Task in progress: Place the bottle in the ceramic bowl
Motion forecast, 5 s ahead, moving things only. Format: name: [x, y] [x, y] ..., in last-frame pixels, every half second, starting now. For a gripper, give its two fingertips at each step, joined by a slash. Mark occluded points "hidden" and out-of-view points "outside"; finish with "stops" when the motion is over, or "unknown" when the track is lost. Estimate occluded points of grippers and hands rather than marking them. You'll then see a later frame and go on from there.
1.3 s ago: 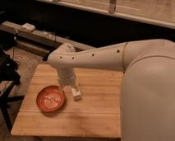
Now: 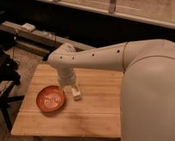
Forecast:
small white bottle: [75, 88] [75, 88] [75, 88] [75, 88] [75, 88] [75, 88] [75, 88] [75, 88] [75, 88] [74, 87] [66, 86]
robot's right gripper: [62, 93]/[79, 91] [62, 93]/[79, 91] [62, 93]/[79, 91] [66, 92]/[83, 91] [77, 91]/[92, 90] [74, 88]/[89, 87] [71, 88]/[85, 86] [70, 89]/[83, 87] [71, 91]/[80, 89] [74, 89]/[75, 89] [65, 86]/[66, 86]

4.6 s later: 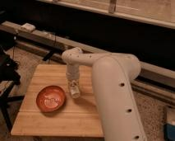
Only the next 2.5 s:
small white bottle: [73, 86] [65, 86] [56, 86] [54, 87] [52, 88] [50, 97]
robot's right gripper: [73, 89]/[74, 88] [63, 86]/[64, 85] [56, 89]/[59, 87] [49, 93]/[61, 85] [45, 94]/[60, 84] [45, 93]/[60, 84]

